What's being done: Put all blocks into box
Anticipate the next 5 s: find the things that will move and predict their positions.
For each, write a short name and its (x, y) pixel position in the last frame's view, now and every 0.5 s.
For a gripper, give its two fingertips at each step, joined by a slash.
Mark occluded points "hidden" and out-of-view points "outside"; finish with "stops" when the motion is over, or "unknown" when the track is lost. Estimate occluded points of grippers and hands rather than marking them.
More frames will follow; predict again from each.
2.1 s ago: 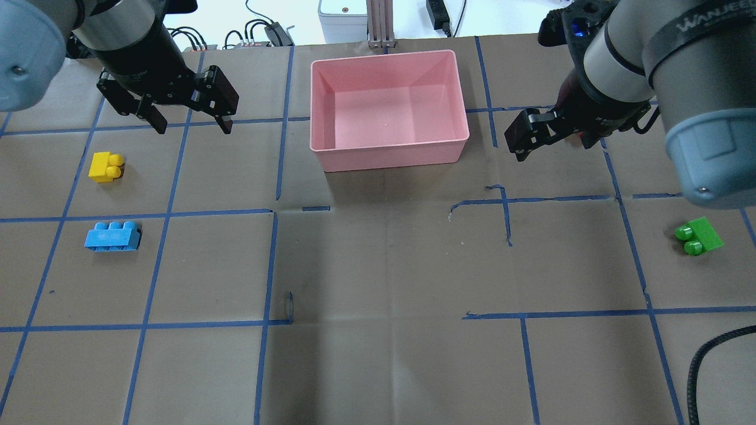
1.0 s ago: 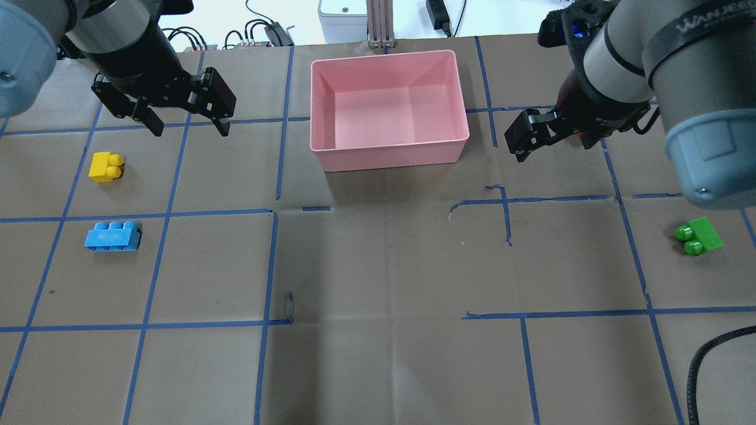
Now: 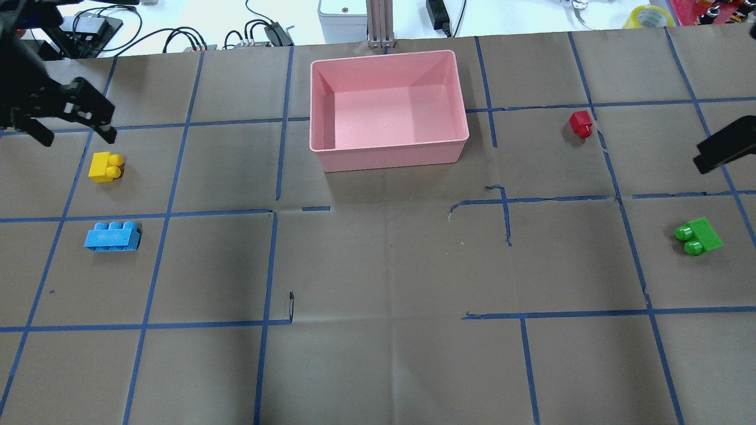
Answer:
green block: (698, 236) (698, 236) (698, 236) (698, 236) (698, 236) (698, 236) (698, 236) (698, 236) (699, 236) (712, 235) (718, 177)
robot's left gripper: (56, 143)/(114, 140) outside/(30, 178) outside/(37, 209) (26, 186)/(43, 220) (46, 183)/(37, 227) (74, 189)/(62, 231) (105, 209)/(95, 249) (119, 213)/(111, 252) (123, 220)/(114, 258) (125, 223)/(115, 260) (126, 226)/(117, 259)
robot's right gripper: (700, 166)/outside outside (743, 250)/outside (729, 237)/outside (705, 236)/(748, 226) (680, 230)/(720, 218) (675, 231)/(714, 218) (673, 236)/(710, 224) (679, 242)/(707, 233) (693, 239)/(720, 231) (696, 184)/(723, 175)

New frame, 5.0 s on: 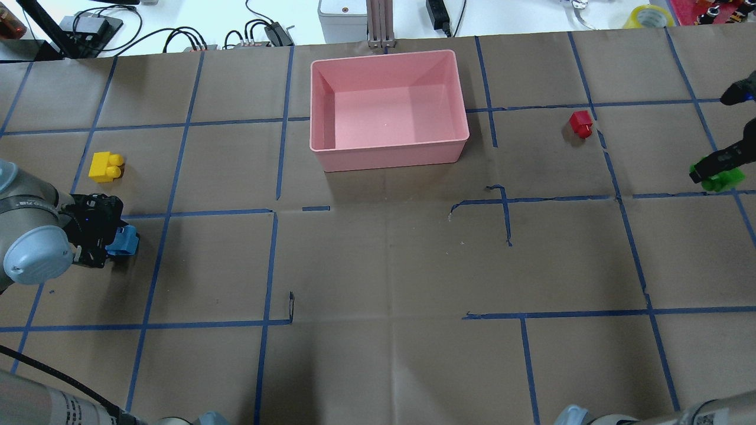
long blue block: (112, 240) (111, 238) (87, 210) (49, 165) (61, 125) (135, 88) (220, 63) (283, 79) (345, 95) (337, 119) (333, 117)
green block: (718, 175) (584, 118) (471, 113) (394, 127) (374, 126) stops
robot's left gripper: (126, 227)/(117, 258) (123, 228)/(117, 253) (103, 205)/(99, 230) (56, 155)/(54, 182) (66, 111)/(71, 137) (130, 74)/(148, 92) (214, 49)/(241, 54) (300, 58)/(328, 57) (331, 90)/(358, 90) (329, 83)/(364, 83) (289, 48)/(335, 45)
robot's right gripper: (694, 180)/(721, 170) (571, 114)/(595, 103) (415, 99)/(433, 90) (374, 102)/(394, 90) (392, 94)/(418, 79) (500, 84)/(534, 67) (558, 97)/(596, 83) (565, 119)/(603, 110) (573, 129)/(611, 122) (569, 128)/(606, 121) (564, 129)/(594, 124)

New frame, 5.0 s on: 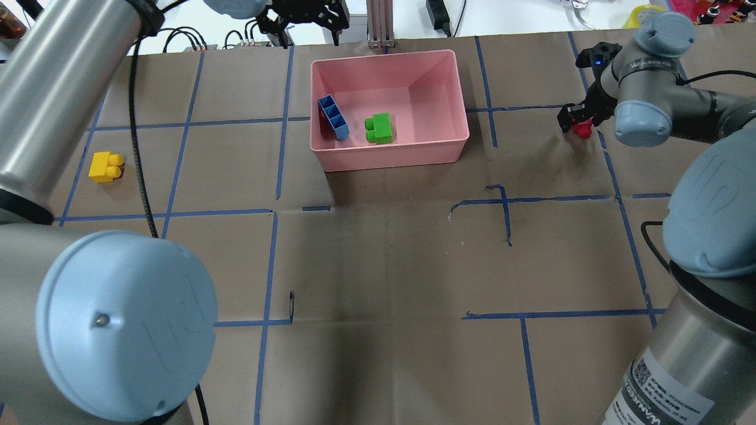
yellow block: (106, 166) (106, 166) (106, 166) (106, 166) (106, 166) (106, 166) (103, 166) (100, 165) (97, 163) (109, 118) (121, 74)
small red block: (580, 124) (586, 122) (570, 97) (489, 80) (405, 76) (397, 75) (404, 84) (411, 94) (418, 103) stops
robot's left gripper: (285, 46)/(330, 43) (166, 42)/(217, 36) (35, 76)/(84, 72) (16, 118)/(57, 118) (57, 150)/(96, 149) (81, 169)/(118, 167) (87, 172)/(121, 169) (90, 170)/(118, 168) (88, 165)/(113, 163) (65, 125)/(92, 124) (106, 81)/(135, 77)
robot's right gripper: (564, 130)/(594, 124) (577, 127)/(591, 124) (571, 100)/(586, 96) (467, 88)/(484, 88) (388, 76)/(403, 79) (373, 71)/(402, 77) (373, 67)/(412, 74) (419, 71)/(461, 70) (473, 107)/(526, 102) (477, 176)/(537, 167) (494, 191)/(555, 179)

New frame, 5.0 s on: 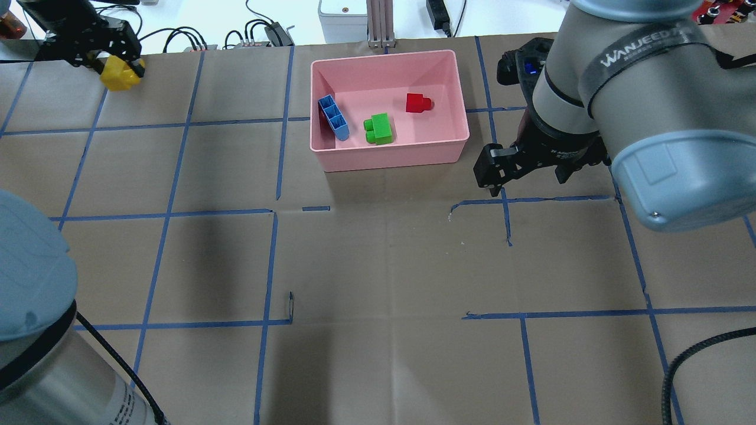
yellow block: (122, 72) (250, 58) (340, 87) (356, 106) (353, 122) stops
robot's left gripper: (112, 80)/(141, 76) (237, 64)/(267, 58) (331, 91)/(359, 86) (342, 107)/(369, 103) (318, 77)/(360, 69) (242, 63)/(293, 58) (190, 106)/(248, 106) (181, 128)/(241, 129) stops

